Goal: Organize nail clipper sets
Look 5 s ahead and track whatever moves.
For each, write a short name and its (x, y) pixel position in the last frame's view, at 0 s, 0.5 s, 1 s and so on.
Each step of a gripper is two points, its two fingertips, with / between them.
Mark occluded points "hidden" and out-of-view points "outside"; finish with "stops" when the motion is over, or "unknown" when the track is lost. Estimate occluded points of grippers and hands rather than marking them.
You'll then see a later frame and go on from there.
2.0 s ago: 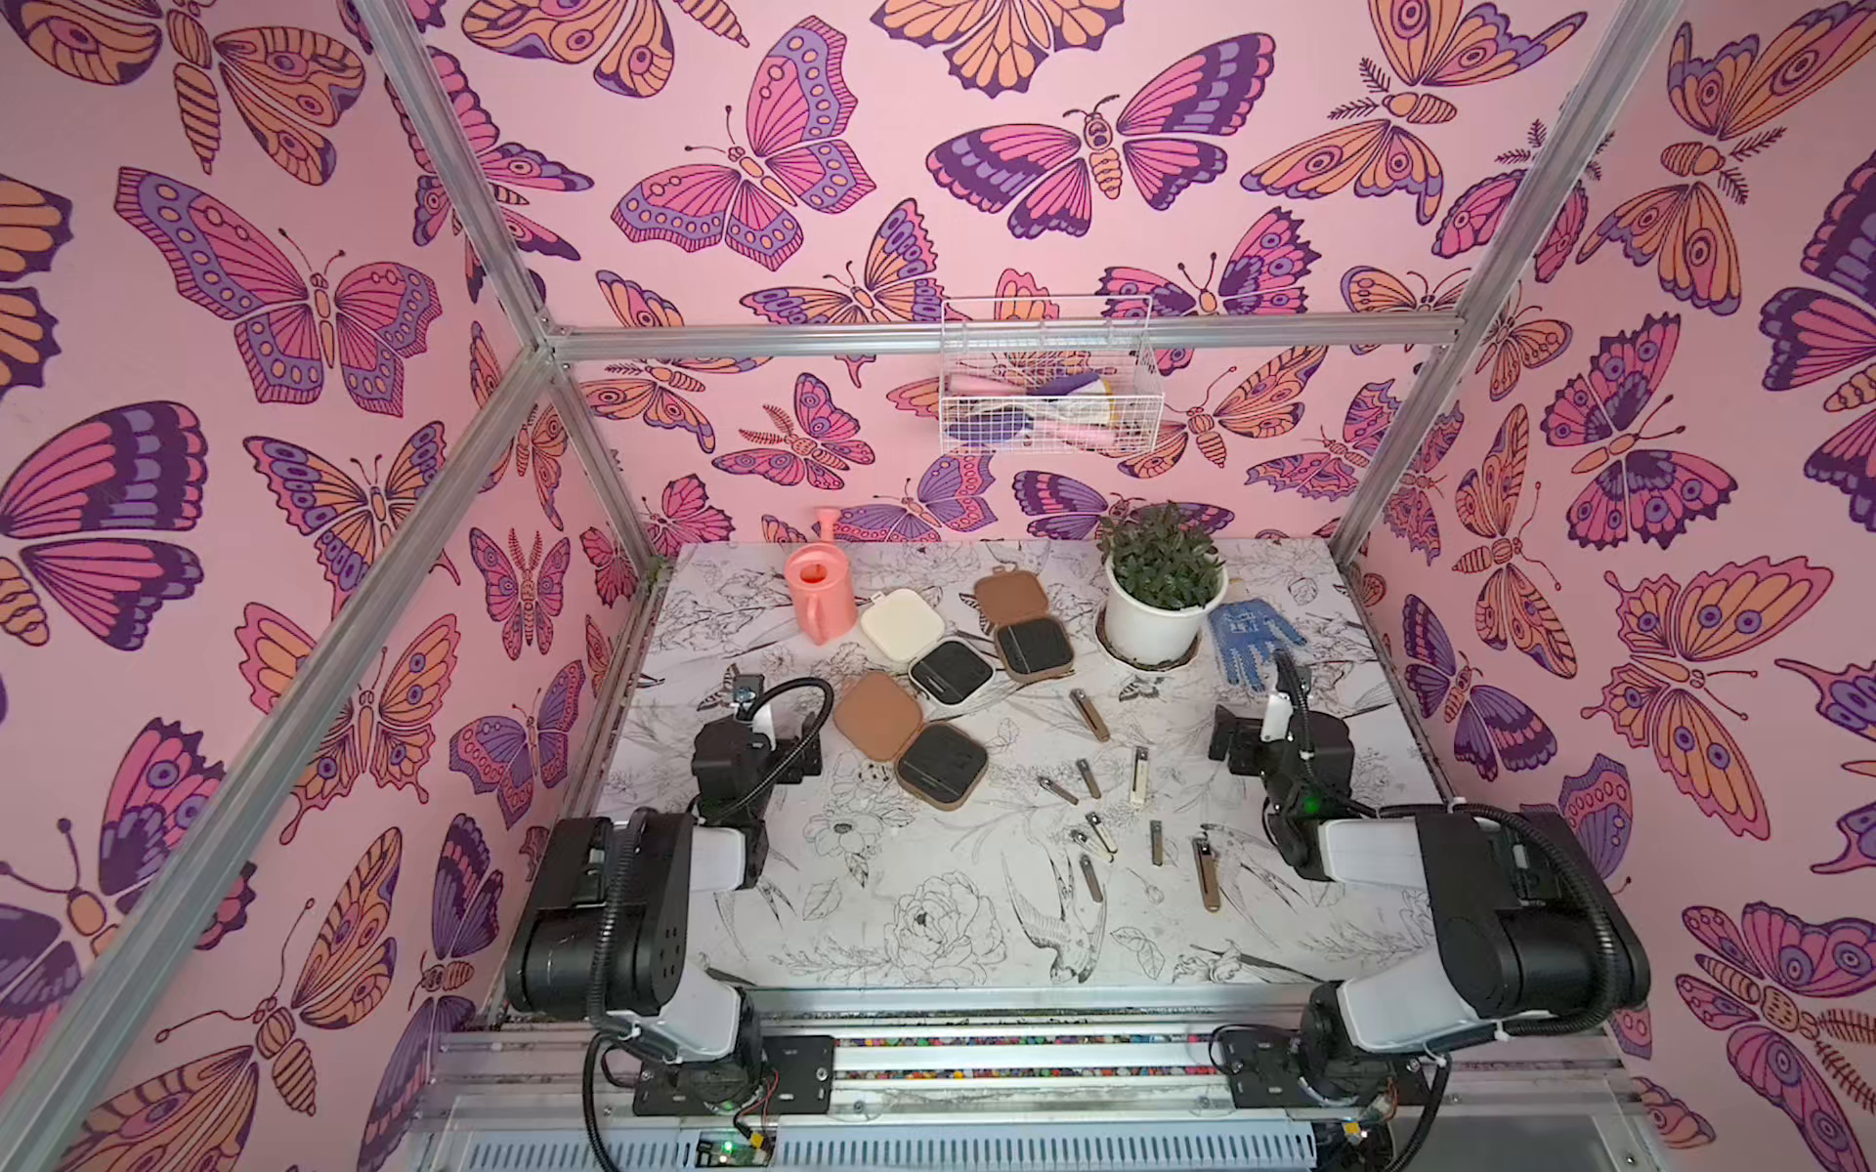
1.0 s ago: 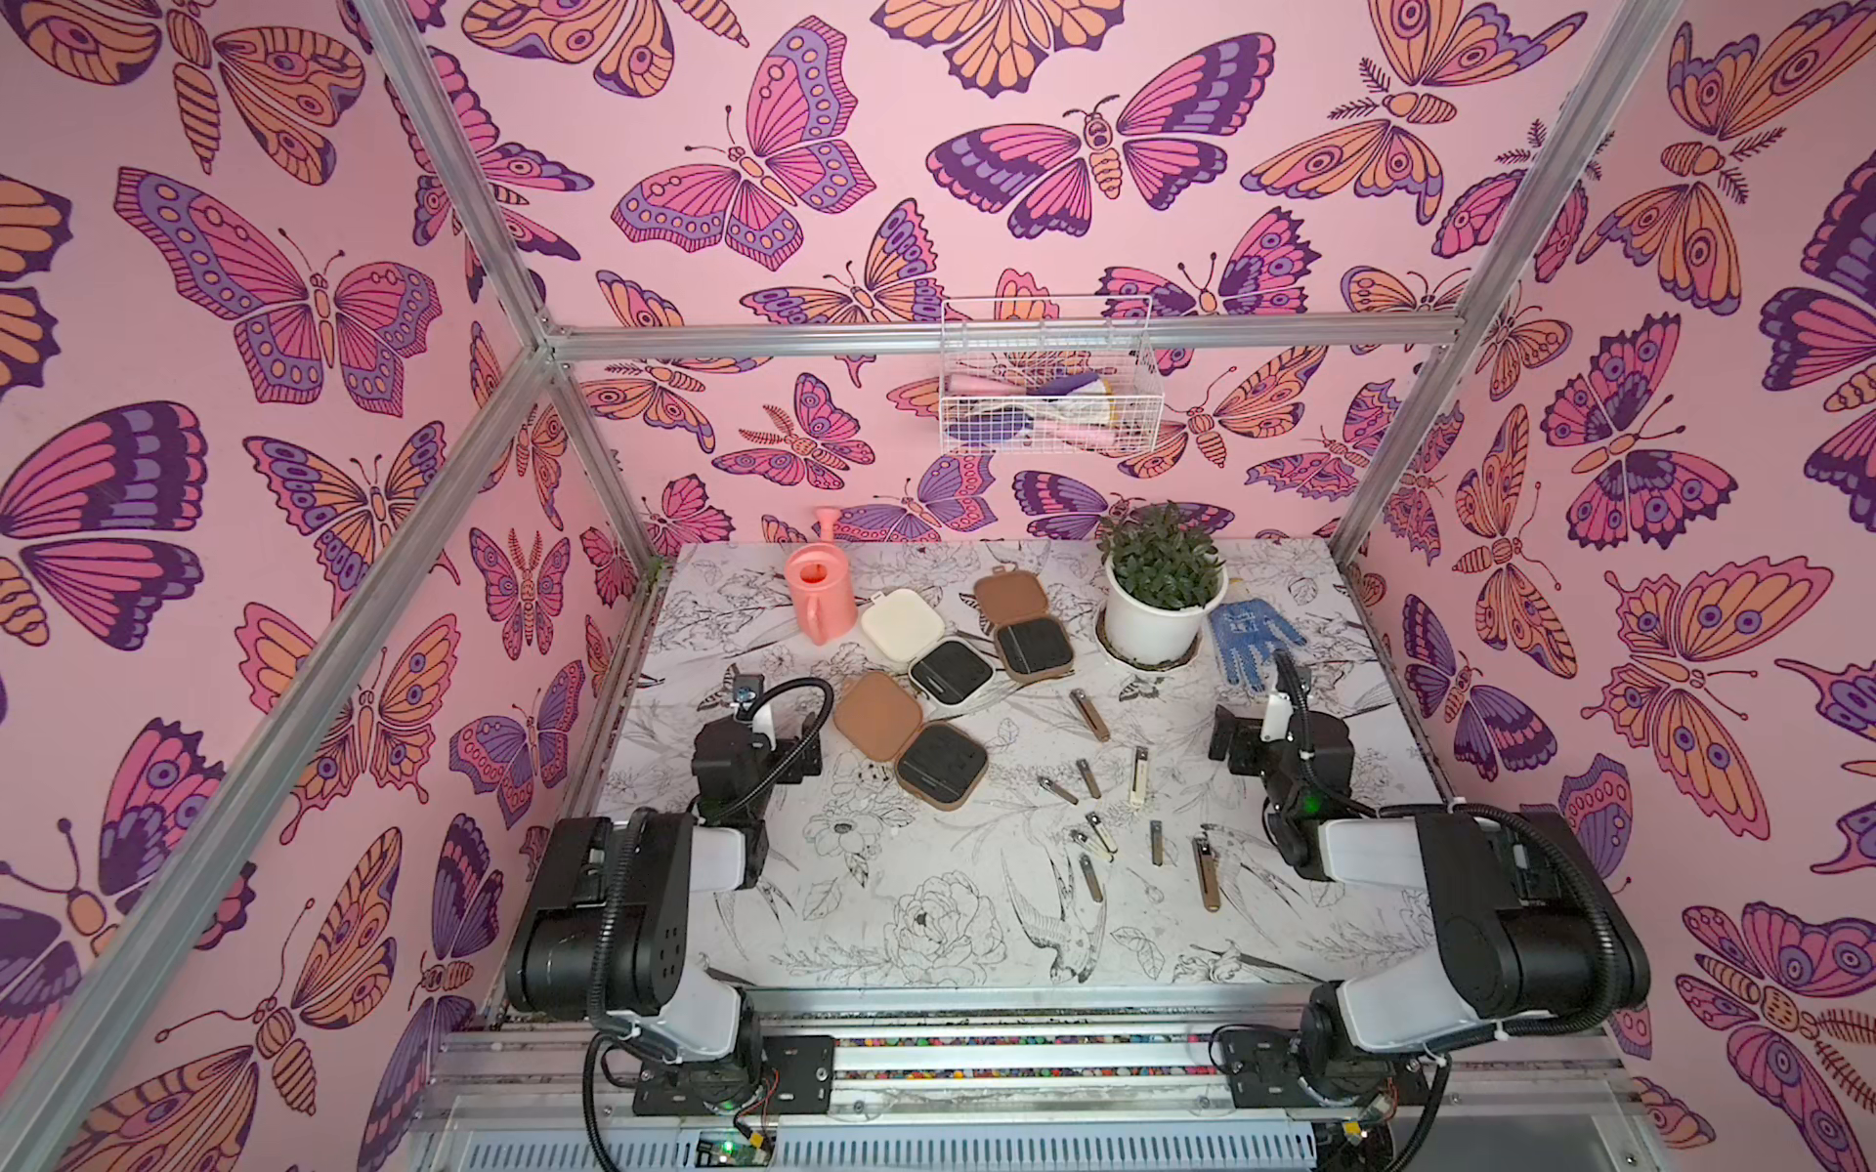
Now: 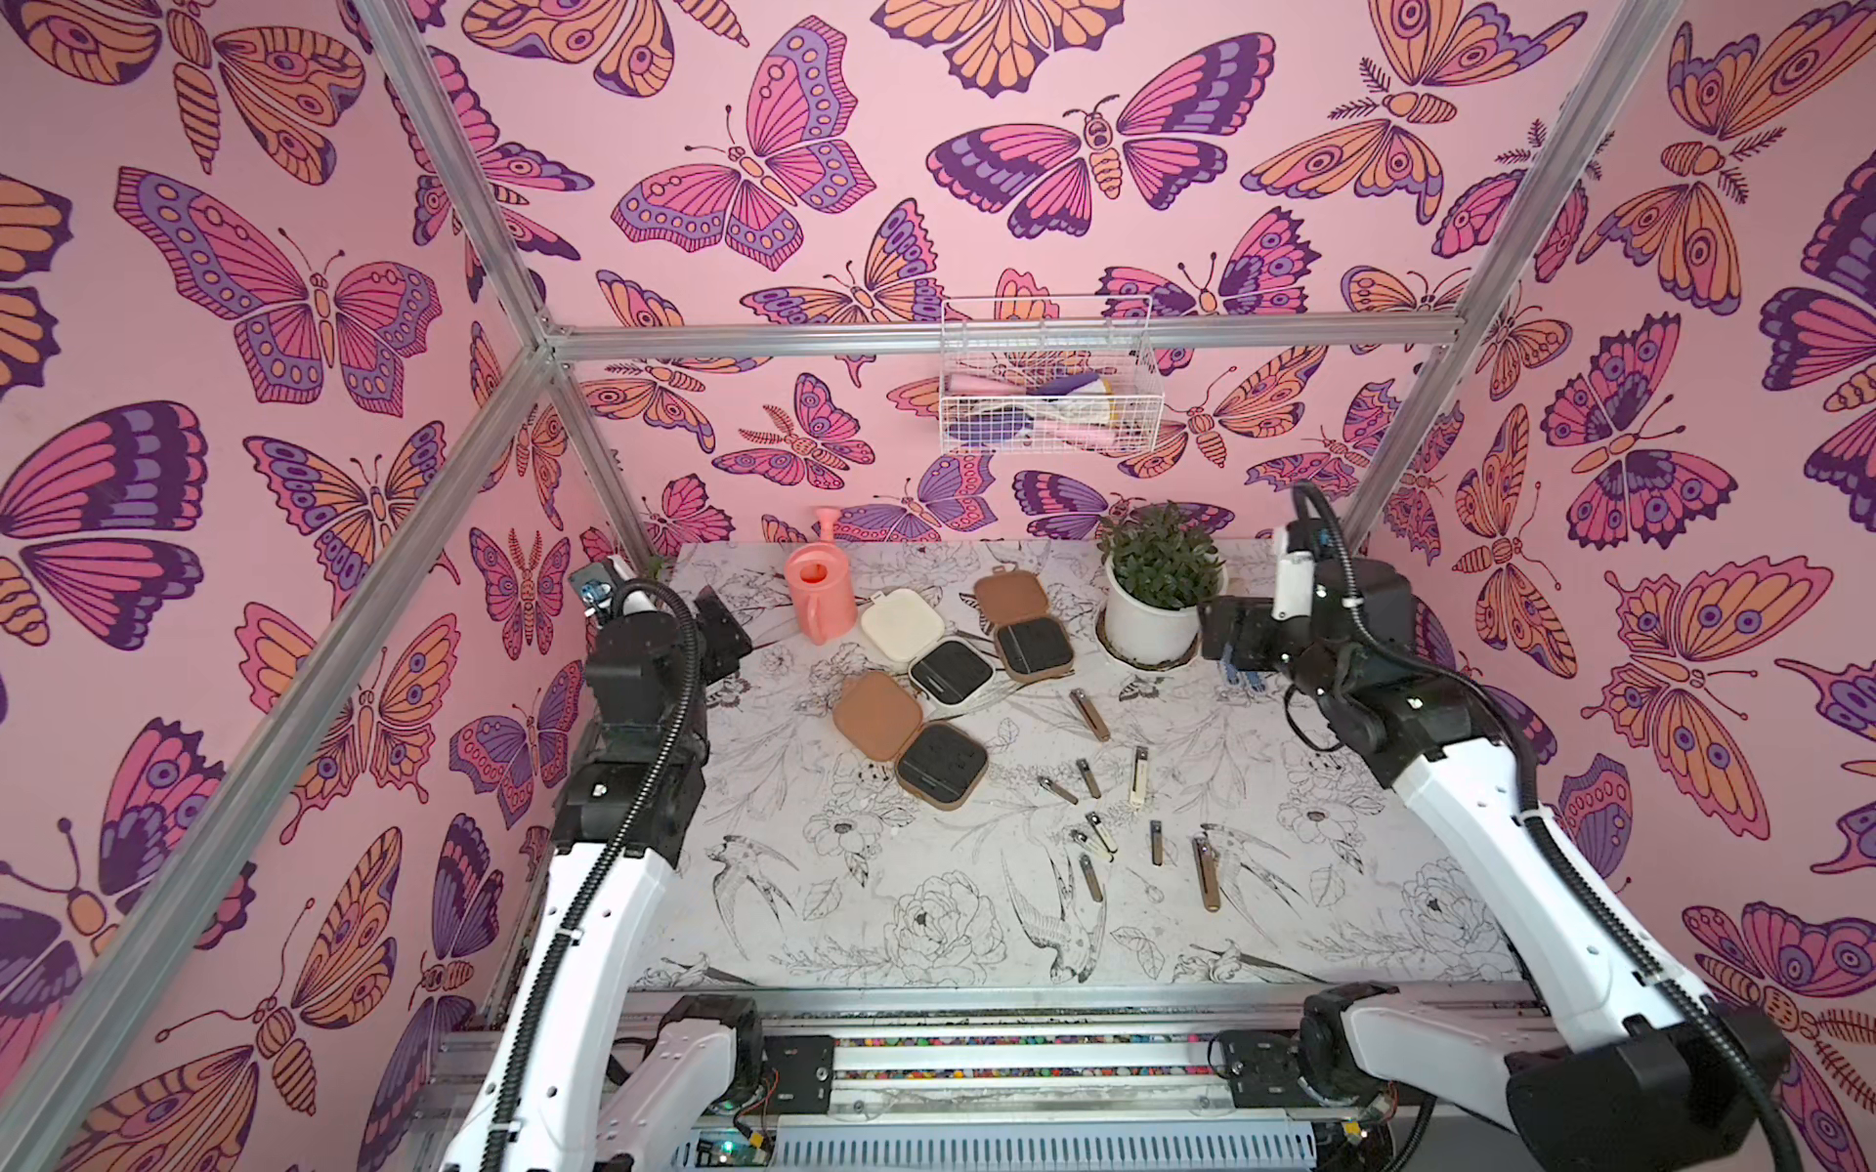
brown manicure case: (909, 738) (909, 738) (909, 738) (909, 738) (912, 729) (920, 729) (947, 765) stops
robot's left gripper: (642, 630)/(714, 592) (762, 846)/(830, 807) (786, 847)/(857, 809) (808, 835)/(862, 799) (809, 834)/(863, 798) (808, 835)/(864, 797) (810, 839)/(877, 796) (813, 826)/(882, 788) stops
robot's right gripper: (1201, 601)/(1280, 605) (1021, 737)/(1083, 716) (953, 759)/(995, 740) (964, 742)/(982, 733) (972, 743)/(976, 741) (970, 746)/(971, 746) (1011, 792)/(1012, 791) (1016, 774)/(1044, 758) (1074, 728)/(1111, 716) (1078, 712)/(1105, 703) (1081, 712)/(1093, 708)

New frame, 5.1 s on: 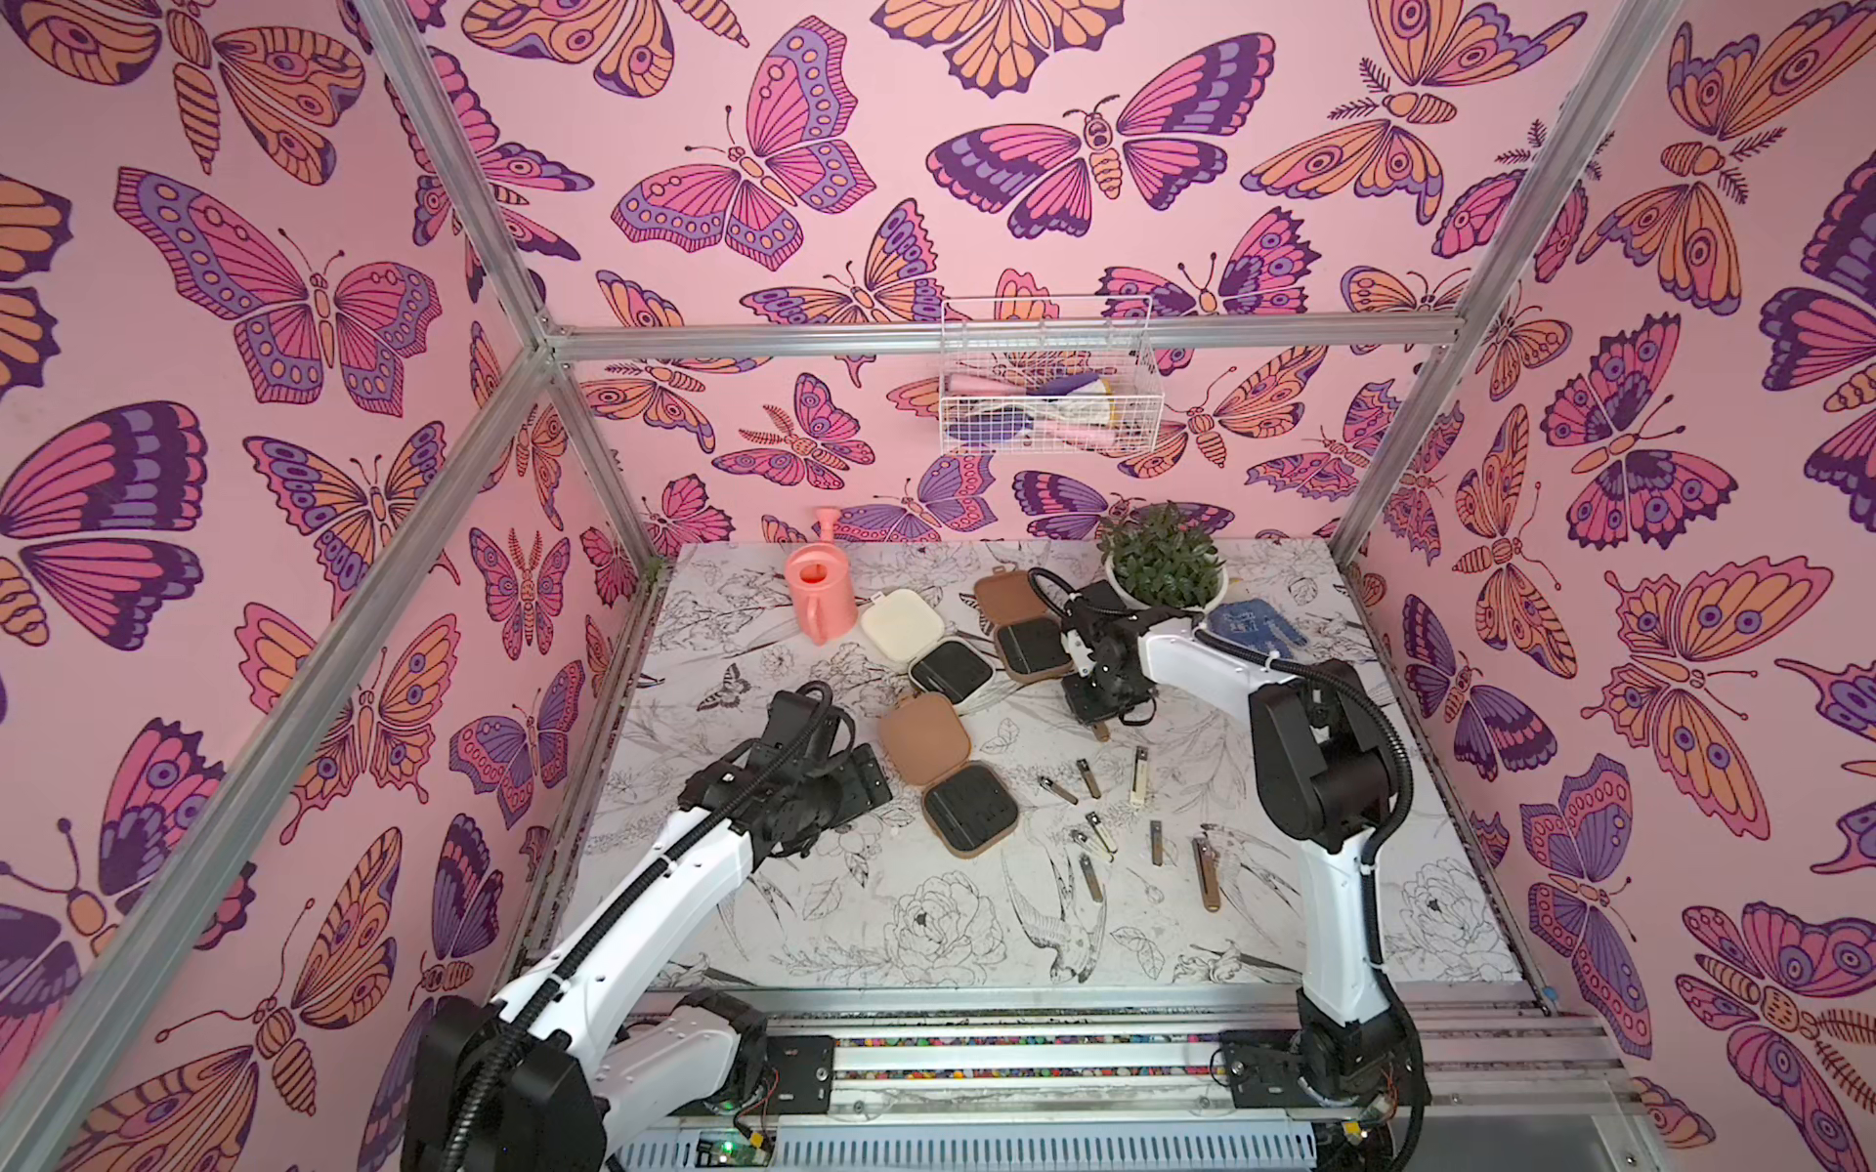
large brown nail clipper: (1091, 712) hidden hidden (964, 812) stops
robot's right gripper: (1082, 712)/(1092, 709) (1077, 719)/(1088, 715) (999, 786)/(1010, 780) (962, 810)/(974, 805) stops

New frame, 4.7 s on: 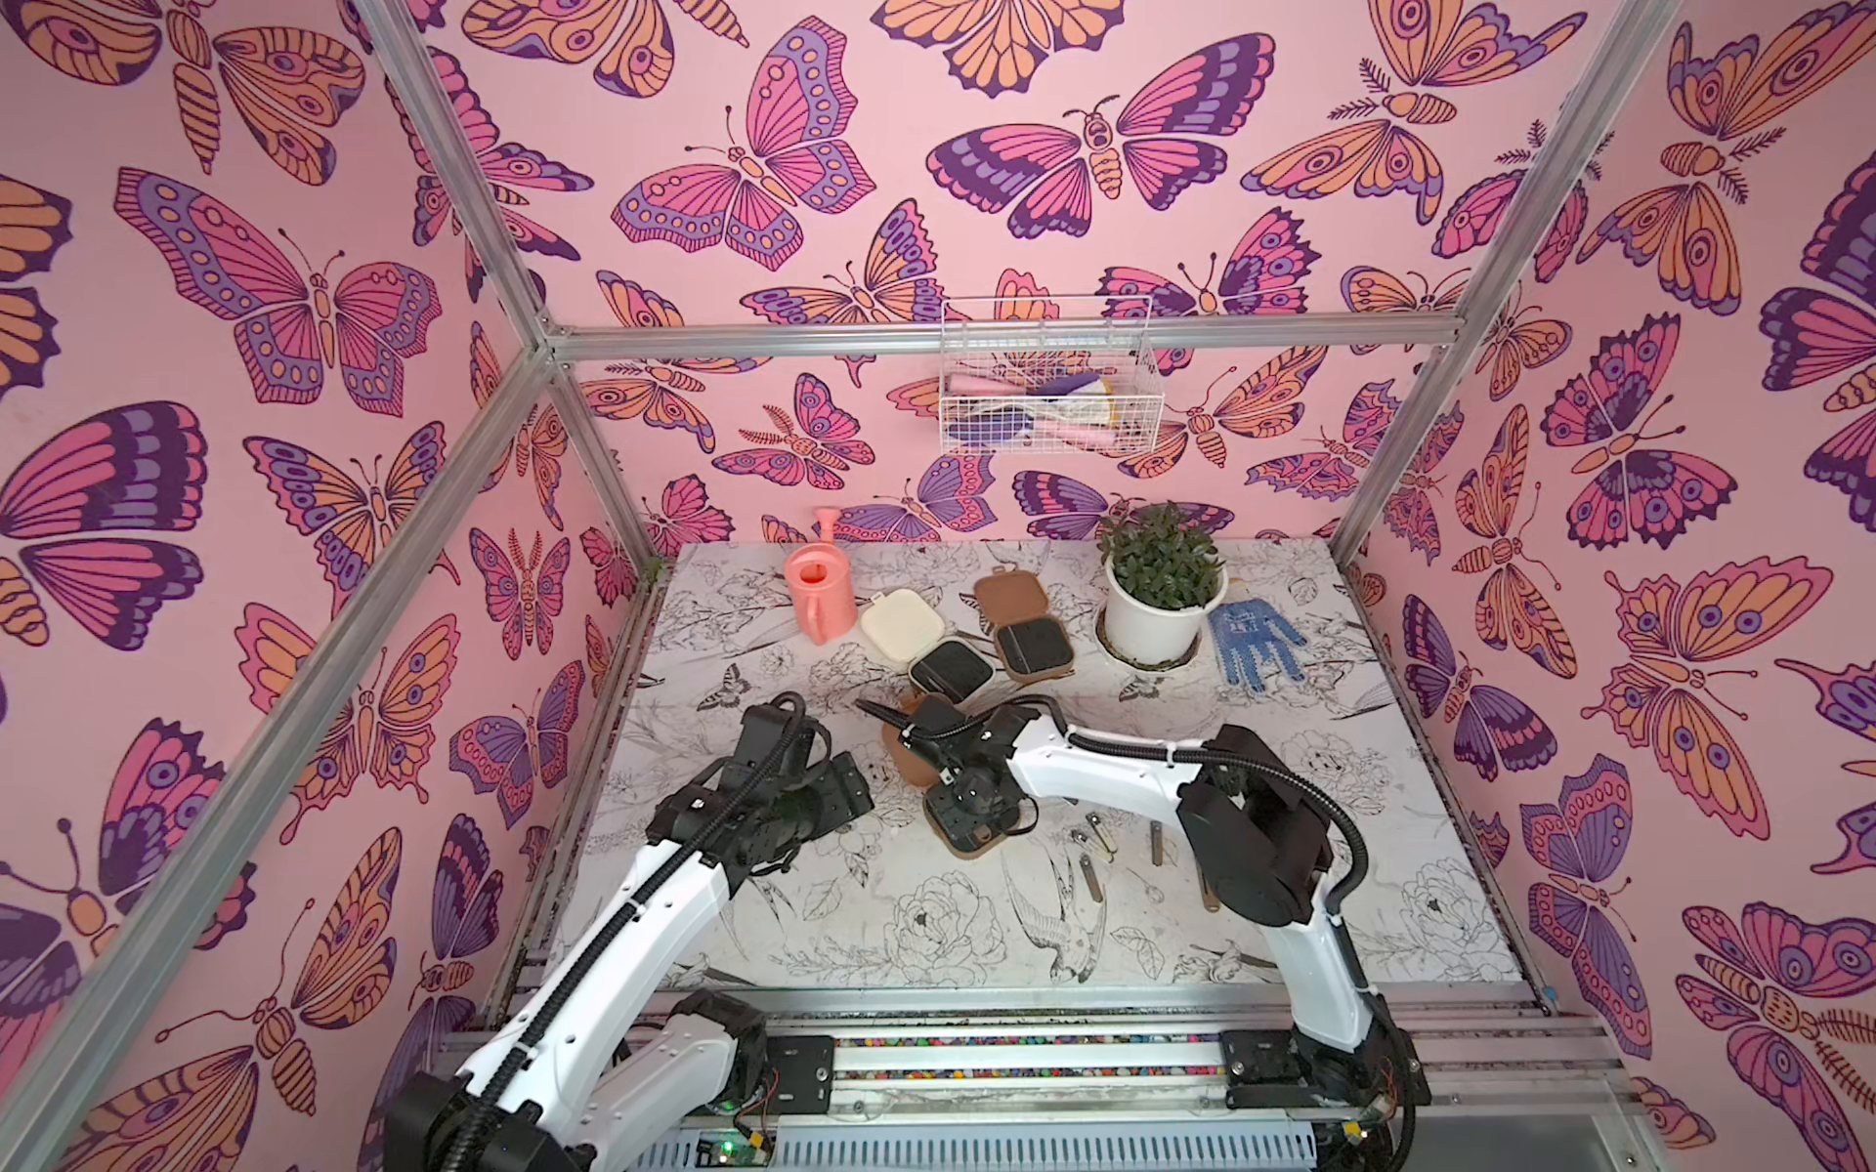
robot's left gripper: (803, 818)/(864, 784) (803, 818)/(864, 785) (803, 819)/(865, 785) (803, 819)/(865, 785) (803, 819)/(865, 786) (804, 821)/(866, 787) (808, 822)/(870, 789) (853, 843)/(911, 814) (867, 852)/(923, 822) stops

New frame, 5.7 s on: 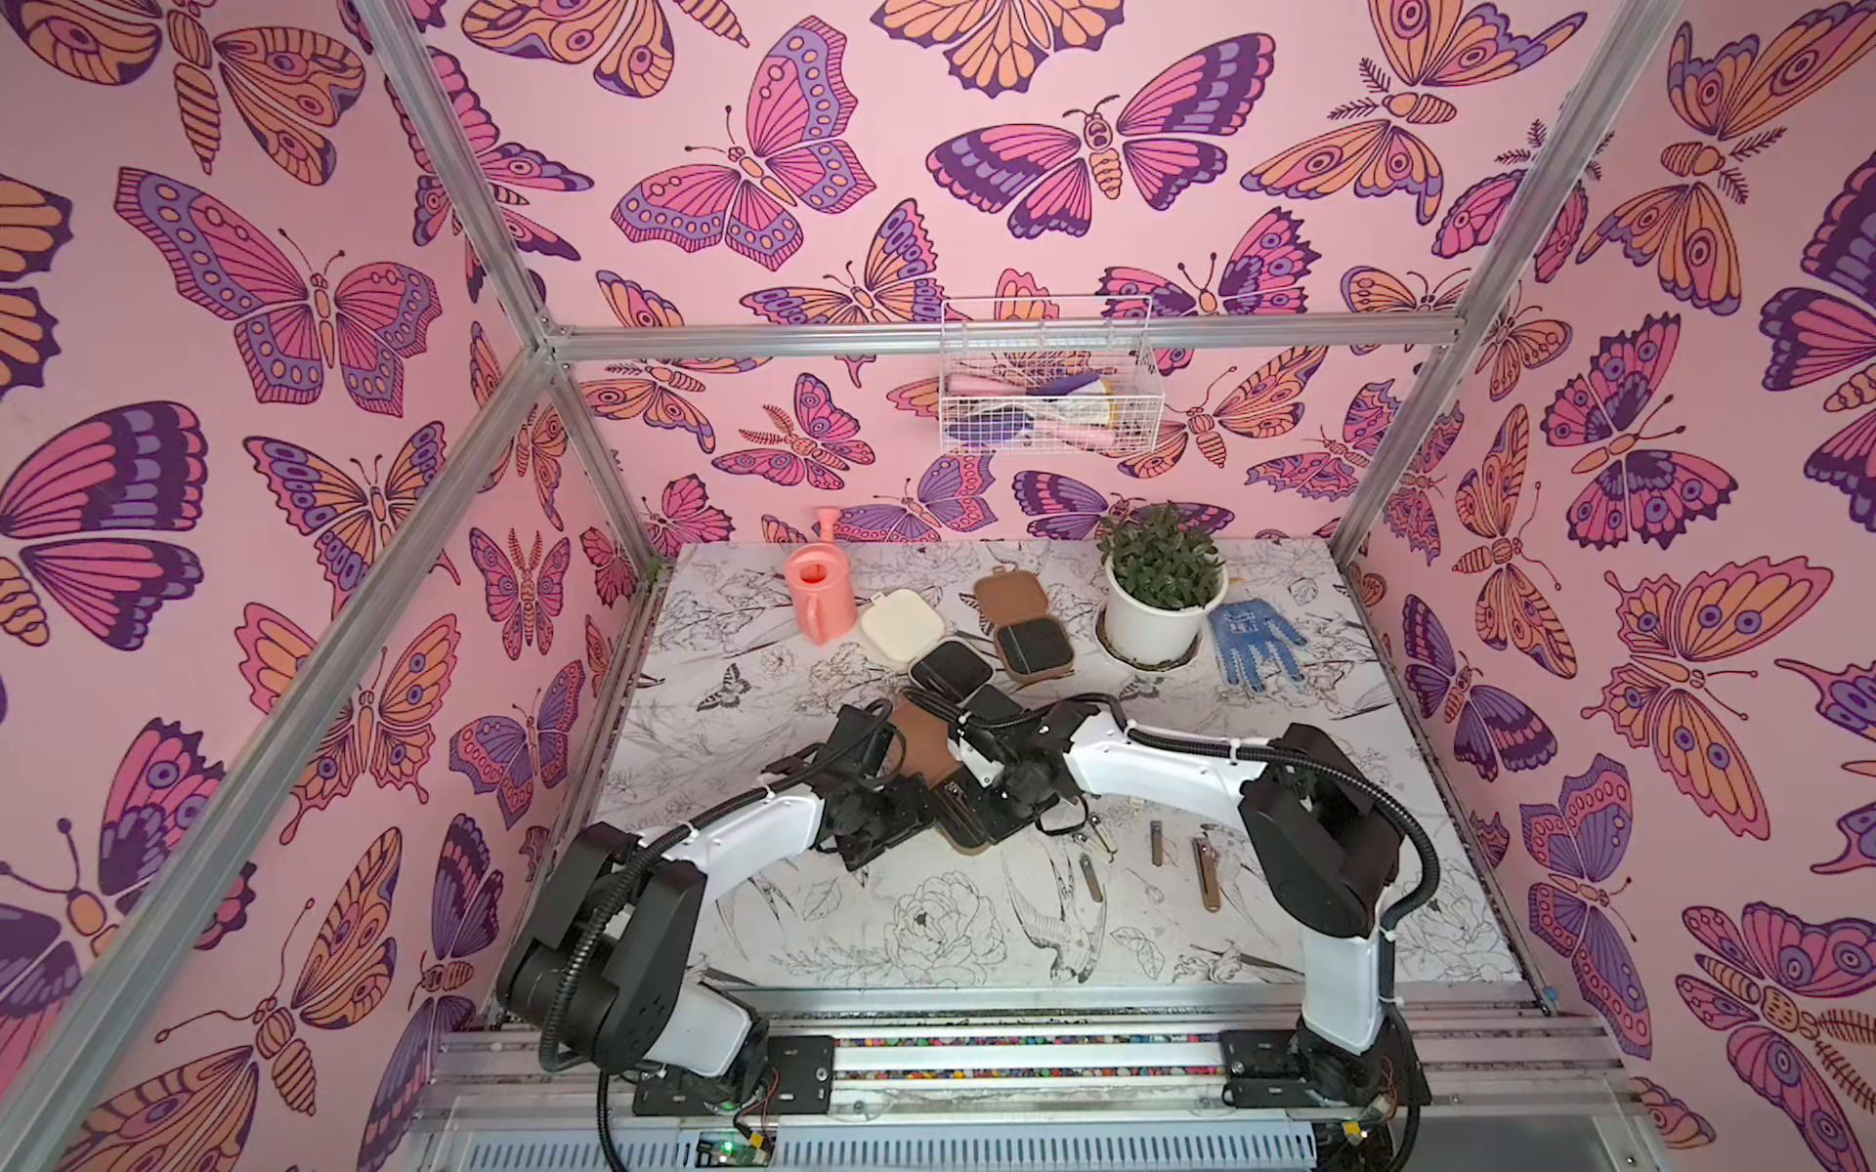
small nail clipper: hidden hidden hidden hidden hidden (1055, 788) (1055, 788) (1055, 788) (1054, 788) (1036, 791) (1014, 794)
robot's right gripper: (980, 827)/(986, 823) (981, 827)/(986, 824) (980, 827)/(985, 825) (979, 829)/(983, 827) (981, 811)/(992, 806) (1058, 766)/(1082, 757) (1048, 791)/(1070, 775) (1044, 790)/(1060, 777) (1049, 787)/(1053, 784) (1025, 788)/(1029, 784) (985, 790)/(989, 787)

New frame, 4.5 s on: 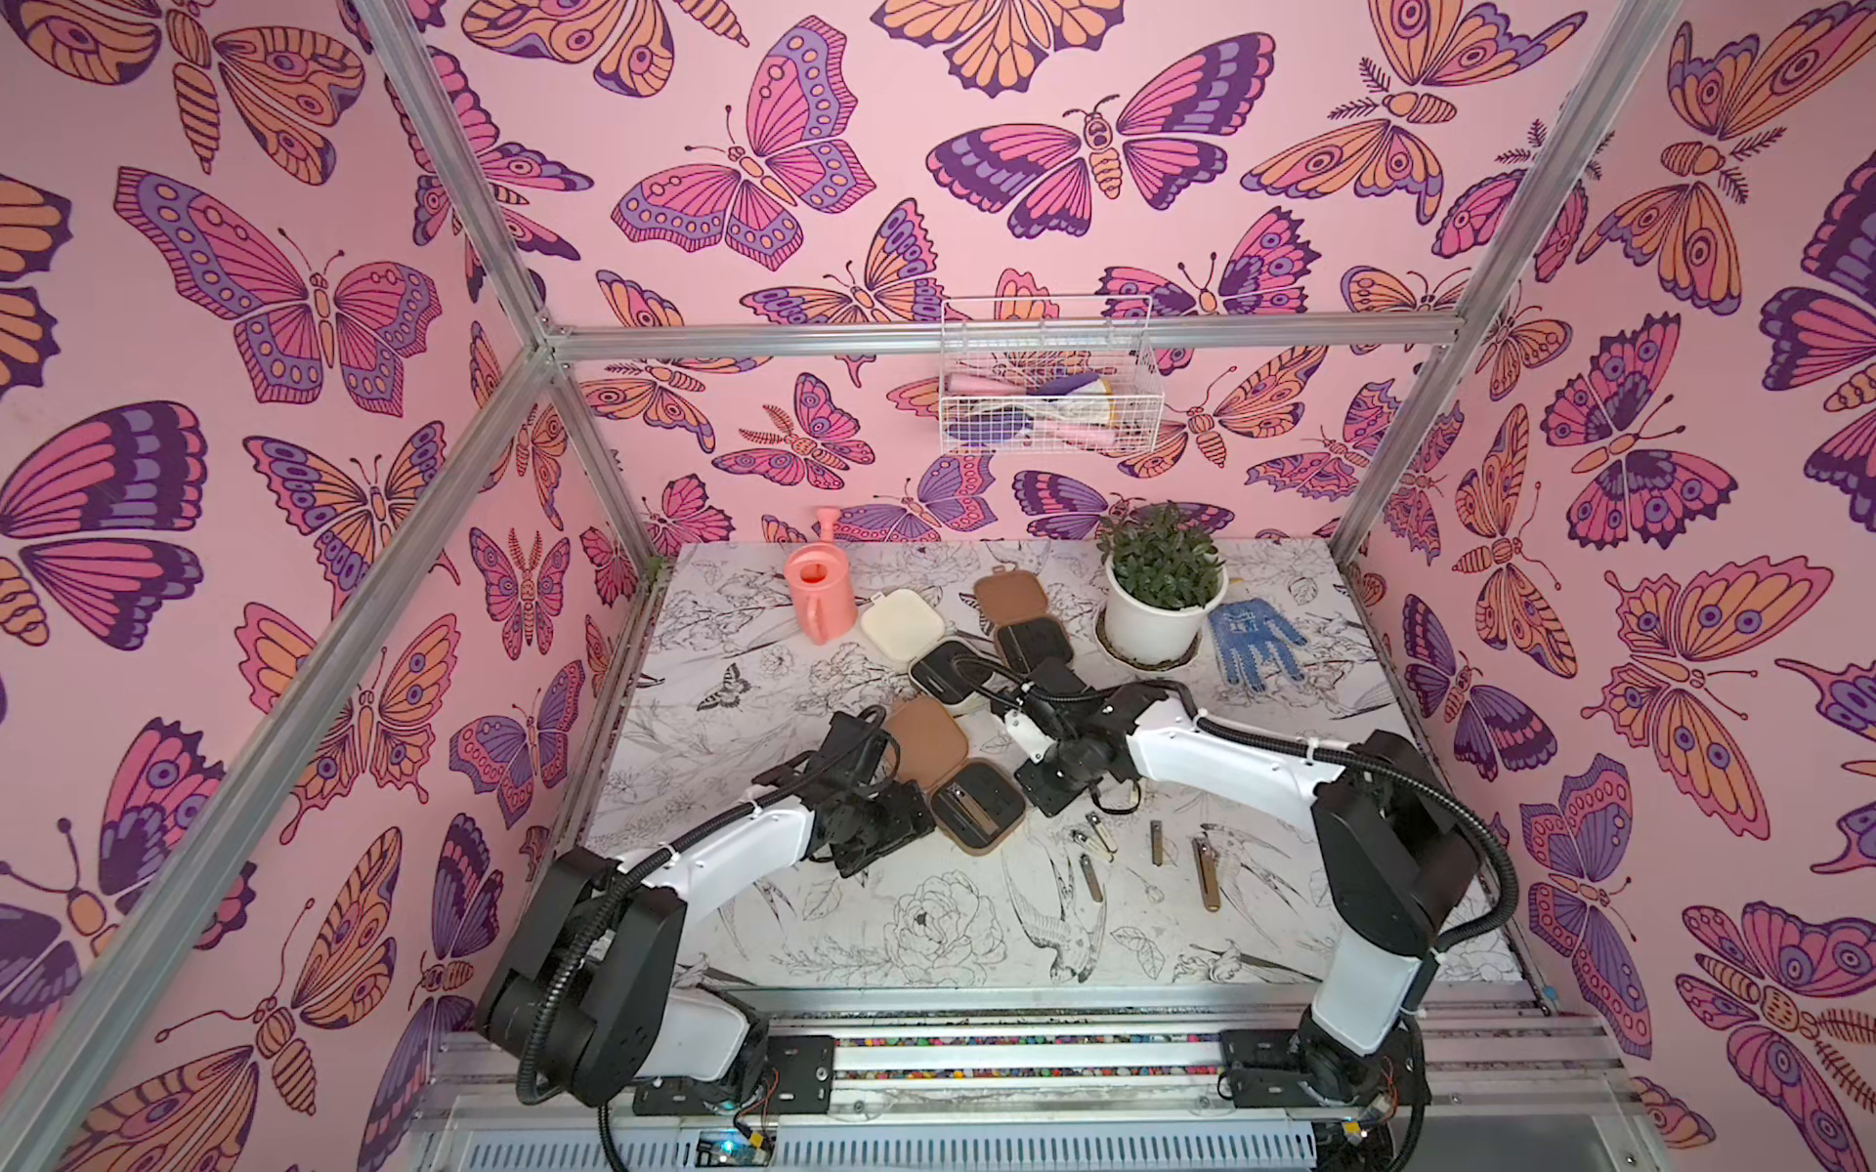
small nail clipper: (1038, 791) (1016, 794) (994, 797) (989, 797) stops
robot's right gripper: (1031, 789)/(1035, 786) (985, 788)/(989, 784) (982, 799)/(985, 795) (974, 798)/(978, 794) (975, 797)/(978, 793) (975, 797)/(979, 793) (974, 797)/(978, 794) (974, 797)/(979, 794) (961, 786)/(966, 783) (962, 786)/(967, 782) (969, 793)/(981, 786)

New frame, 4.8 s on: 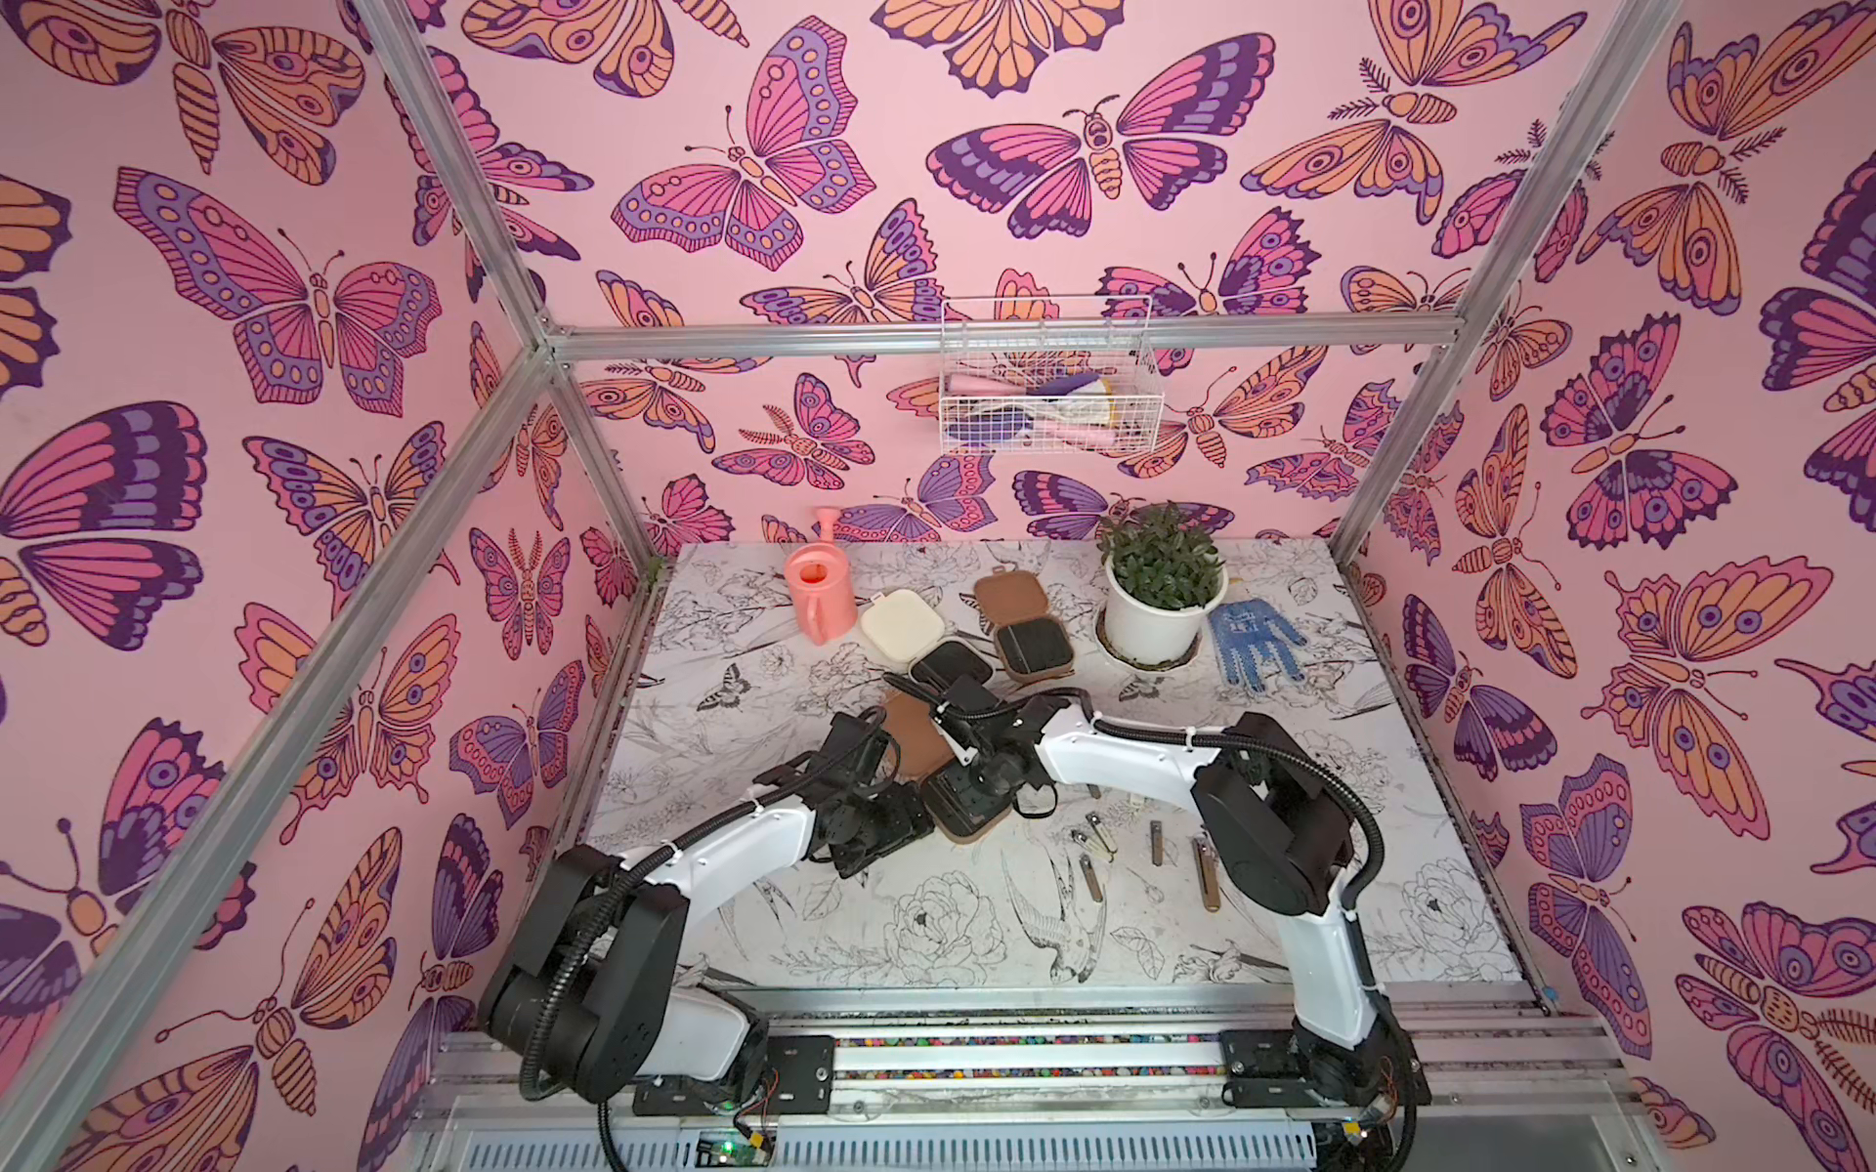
robot's right gripper: (965, 791)/(976, 784) (971, 796)/(984, 788) (967, 784)/(981, 776) (983, 796)/(984, 795) (987, 802)/(987, 802) (987, 803)/(987, 803) (988, 804)/(988, 804) (989, 806)/(989, 806) (989, 806)/(989, 806) (991, 793)/(996, 791) (1032, 753)/(1055, 744)

